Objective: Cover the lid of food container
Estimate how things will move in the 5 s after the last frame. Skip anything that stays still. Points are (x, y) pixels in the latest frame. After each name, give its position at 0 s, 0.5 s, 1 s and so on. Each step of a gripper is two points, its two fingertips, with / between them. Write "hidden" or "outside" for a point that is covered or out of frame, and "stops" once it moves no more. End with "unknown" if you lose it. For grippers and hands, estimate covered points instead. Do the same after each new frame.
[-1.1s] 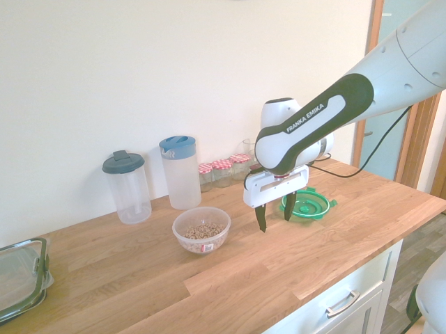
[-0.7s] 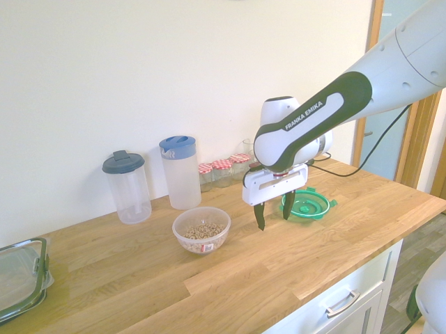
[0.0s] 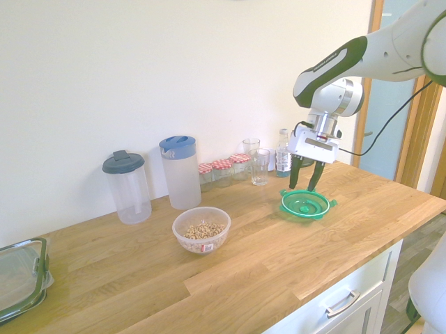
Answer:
green plastic lid: (305, 204) (305, 204) (305, 204) (305, 204) (305, 204) (305, 204) (304, 204) (307, 193) (314, 167) (310, 153) (294, 151)
robot gripper: (292, 189)/(309, 192) (312, 184)/(326, 190) (313, 193)/(325, 199) (307, 194)/(321, 200) (306, 197)/(319, 200) (309, 201)/(318, 202) (311, 203)/(315, 203) (315, 191)/(318, 190) (321, 161)/(324, 159) (313, 143)/(317, 141) (295, 139)/(299, 136)

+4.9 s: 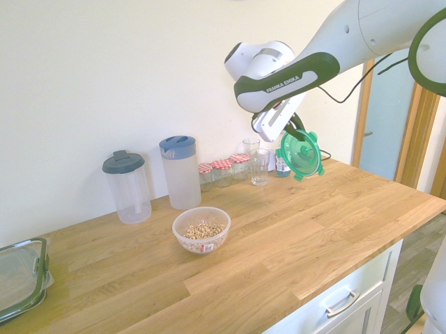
green plastic lid: (301, 153) (275, 146) (247, 158) (228, 181) (214, 189) (209, 197) (208, 202) (204, 208) (198, 215) (195, 221) (193, 224)
clear bowl of cereal: (201, 230) (201, 230) (201, 230) (201, 230) (201, 230) (201, 230) (201, 230) (200, 230) (196, 233) stops
robot gripper: (303, 141)/(307, 138) (272, 134)/(276, 130) (240, 147)/(245, 142) (219, 171)/(223, 166) (202, 181)/(206, 176) (196, 191)/(199, 186) (193, 198)/(197, 193) (189, 205)/(193, 200) (182, 217)/(186, 203) (175, 233)/(183, 198) (164, 241)/(173, 199)

